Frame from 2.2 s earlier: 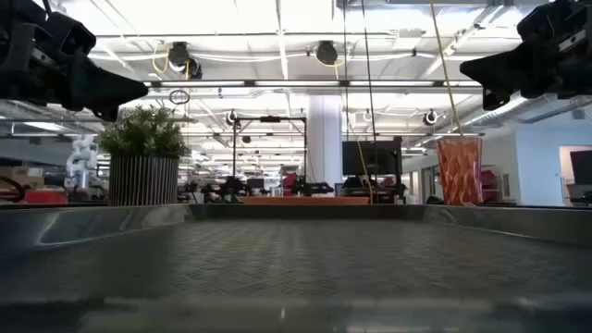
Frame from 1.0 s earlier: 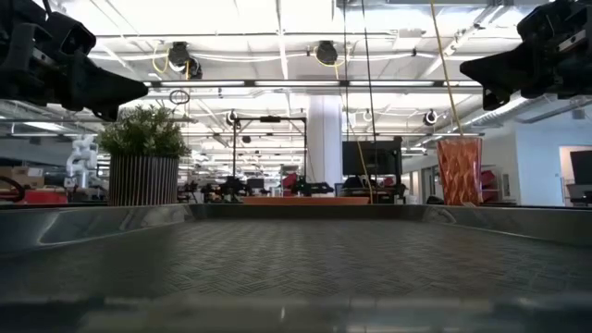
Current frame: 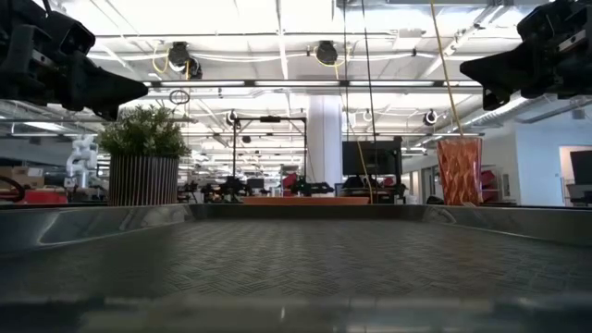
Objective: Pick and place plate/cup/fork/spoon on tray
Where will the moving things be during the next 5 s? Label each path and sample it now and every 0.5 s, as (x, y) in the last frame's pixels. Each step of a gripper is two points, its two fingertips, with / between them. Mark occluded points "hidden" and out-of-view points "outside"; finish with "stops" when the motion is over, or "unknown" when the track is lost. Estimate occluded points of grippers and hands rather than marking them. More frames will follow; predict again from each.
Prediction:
robot's left gripper: (147, 90)/(144, 88) (152, 95)/(151, 94) (150, 51)/(148, 46) outside outside outside outside (286, 4)/outside outside outside (301, 21)/(304, 19)
robot's right gripper: (463, 80)/(463, 80) (463, 80)/(463, 80) (463, 80)/(463, 80) (463, 79)/(463, 79) (460, 62)/(460, 62) (461, 85)/(461, 85) (462, 101)/(462, 101) (462, 116)/(462, 116) (463, 130)/(463, 130) (454, 103)/(454, 103) (451, 80)/(451, 80)

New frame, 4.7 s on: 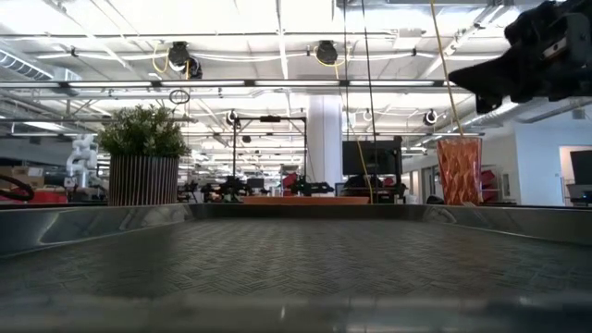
orange plate: (305, 203) (305, 203) (305, 203) (305, 203) (305, 203) (305, 203) (295, 201) (283, 167) (293, 116) (301, 106) (303, 134)
robot's left gripper: outside (297, 80)/(300, 80) (284, 118)/(289, 117) (277, 170)/(275, 175) (275, 180)/(271, 184) (272, 198)/(268, 203) (269, 205)/(269, 205) (271, 172)/(271, 172) (297, 90)/(297, 90) outside (311, 122)/(311, 122)
robot's right gripper: (452, 89)/(452, 89) (452, 84)/(452, 84) (456, 105)/(456, 105) (455, 107)/(455, 107) (456, 113)/(456, 113) (456, 115)/(456, 115) (456, 116)/(456, 116) (456, 116)/(456, 116) (458, 125)/(458, 125) (451, 129)/(451, 129) (453, 133)/(453, 133)

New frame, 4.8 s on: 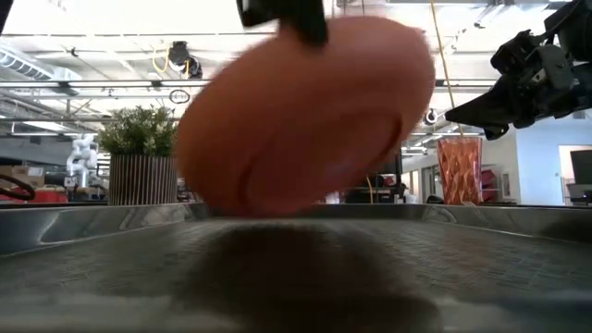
orange plate: (305, 117) (299, 159) (303, 194) (314, 209) (312, 208) (312, 210) (311, 210) (311, 211) (311, 211) (311, 211) (299, 211)
robot's left gripper: (319, 44)/(319, 43) (293, 132)/(294, 129) (323, 129)/(331, 111) (325, 130)/(334, 109) (217, 54)/outside (156, 82)/(147, 15) (142, 97)/(119, 39) (149, 102)/(136, 49) (63, 87)/(30, 20) outside outside
robot's right gripper: (452, 131)/(452, 131) (454, 136)/(454, 136) (454, 137)/(454, 137) (455, 138)/(455, 138) (455, 140)/(455, 140) (445, 122)/(444, 123) (417, 123)/(412, 127) (387, 161)/(383, 159) (363, 181)/(358, 179) (362, 203)/(357, 200) (377, 212)/(371, 210)

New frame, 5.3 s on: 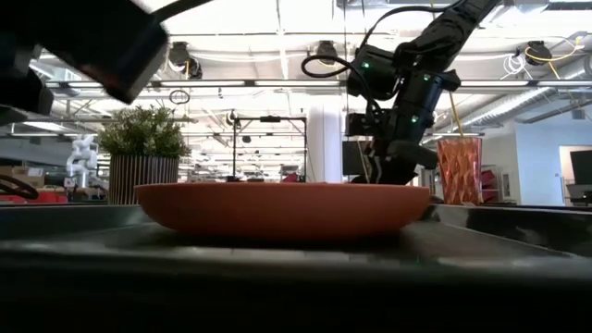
orange plate: (282, 210) (282, 202) (305, 210) (305, 210) (305, 210) (298, 209) (307, 208) stops
black tray: (294, 260) (300, 248) (298, 257) (298, 257) (298, 257) (250, 255) (263, 248) (268, 245) stops
robot's left gripper: outside (8, 213)/outside (23, 180)/outside (164, 21)/outside (122, 139)/(111, 126) (72, 260)/(55, 278) (114, 230)/(103, 242) (148, 116)/(156, 106) (62, 148)/(79, 136) outside outside
robot's right gripper: (407, 231)/(401, 227) (438, 237)/(432, 233) (432, 192)/(427, 191) (394, 172)/(390, 172) (460, 219)/(448, 217) (482, 223)/(470, 223) (522, 221)/(502, 225) (465, 154)/(450, 159) (441, 174)/(440, 173) (441, 196)/(440, 193) (439, 206)/(438, 201)

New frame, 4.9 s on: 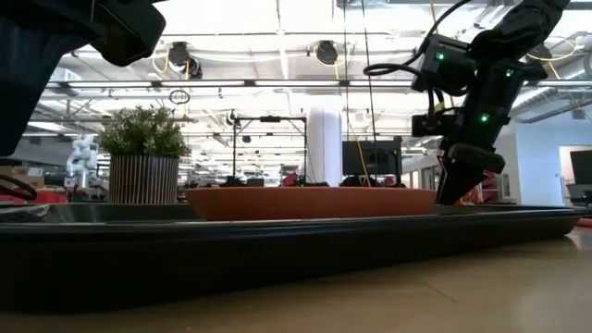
orange plate: (311, 208) (311, 208) (306, 208) (299, 208) (298, 208) (296, 208) (294, 208) (292, 208) (323, 208) (325, 207) (328, 206)
black tray: (268, 245) (268, 245) (267, 244) (265, 243) (265, 243) (265, 243) (265, 243) (265, 242) (286, 244) (299, 238) (304, 234)
robot's left gripper: outside outside outside outside/(23, 194) outside/(20, 171) outside outside outside outside (27, 240)/(43, 245) (76, 232)/(93, 237)
robot's right gripper: (442, 207)/(440, 202) (438, 201)/(436, 196) (435, 196)/(433, 191) (429, 193)/(428, 189) (429, 194)/(426, 189) (431, 199)/(427, 193) (427, 197)/(423, 192) (428, 198)/(424, 193) (427, 197)/(423, 195) (429, 197)/(424, 196) (440, 207)/(432, 205)

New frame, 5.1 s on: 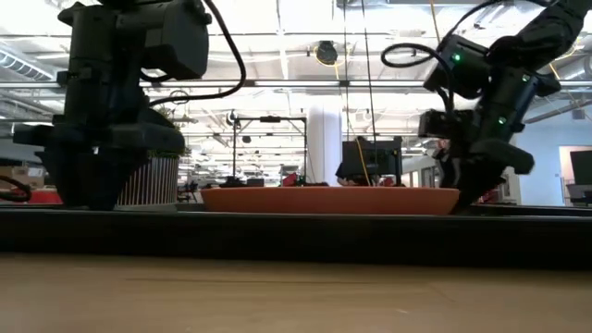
robot's left gripper: (75, 232)/(92, 237) (65, 233)/(88, 237) (70, 234)/(93, 238) (73, 232)/(95, 237) (74, 232)/(96, 236) (87, 229)/(108, 233) (81, 230)/(103, 233) (82, 228)/(103, 232) (87, 225)/(107, 229) (94, 221)/(115, 224) (105, 201)/(126, 201)
robot's right gripper: (448, 214)/(440, 211) (426, 204)/(420, 199) (417, 203)/(414, 197) (425, 199)/(420, 194) (430, 217)/(424, 209) (412, 205)/(410, 198) (411, 213)/(410, 206) (400, 208)/(400, 202) (396, 206)/(397, 201) (394, 204)/(397, 200) (392, 220)/(394, 215)

